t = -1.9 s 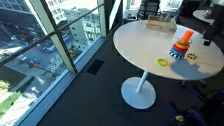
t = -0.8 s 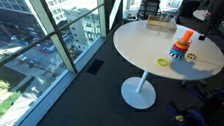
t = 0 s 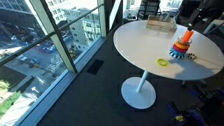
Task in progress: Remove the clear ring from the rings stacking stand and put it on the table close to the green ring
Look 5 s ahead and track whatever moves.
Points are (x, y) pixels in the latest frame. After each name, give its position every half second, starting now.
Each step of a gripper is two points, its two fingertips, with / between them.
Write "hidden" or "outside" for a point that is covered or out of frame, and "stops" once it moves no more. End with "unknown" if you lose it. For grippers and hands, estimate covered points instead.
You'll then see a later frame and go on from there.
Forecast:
clear ring: (185, 41) (185, 41) (185, 41) (185, 41) (185, 41) (185, 41) (185, 41) (184, 40) (183, 39) (185, 36) (189, 28)
gripper: (204, 28)/(190, 31) (206, 31)/(191, 32) (201, 35)/(186, 35) (201, 36)/(186, 36) (199, 38)/(185, 38) (197, 40)/(183, 40) (194, 43)/(180, 43) (191, 43)/(178, 42) (189, 43)/(177, 42) (191, 39)/(179, 38) (194, 32)/(182, 31)

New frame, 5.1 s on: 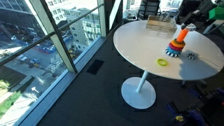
clear ring: (189, 27) (186, 30) (184, 33) (180, 39) (174, 48) (169, 54) (166, 57) (165, 57) stops
gripper: (195, 31)/(182, 29) (195, 26)/(183, 23) (190, 32)/(178, 31) (185, 42)/(173, 42) (178, 50)/(167, 50) (173, 55)/(163, 55) (171, 58)/(160, 58) (171, 58)/(160, 58) (173, 59)/(161, 59) (178, 55)/(166, 56) (191, 47)/(178, 49)

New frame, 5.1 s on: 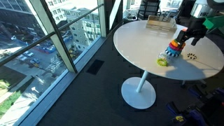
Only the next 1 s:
gripper: (193, 45)/(180, 48) (209, 34)/(195, 37) outside/(211, 24)

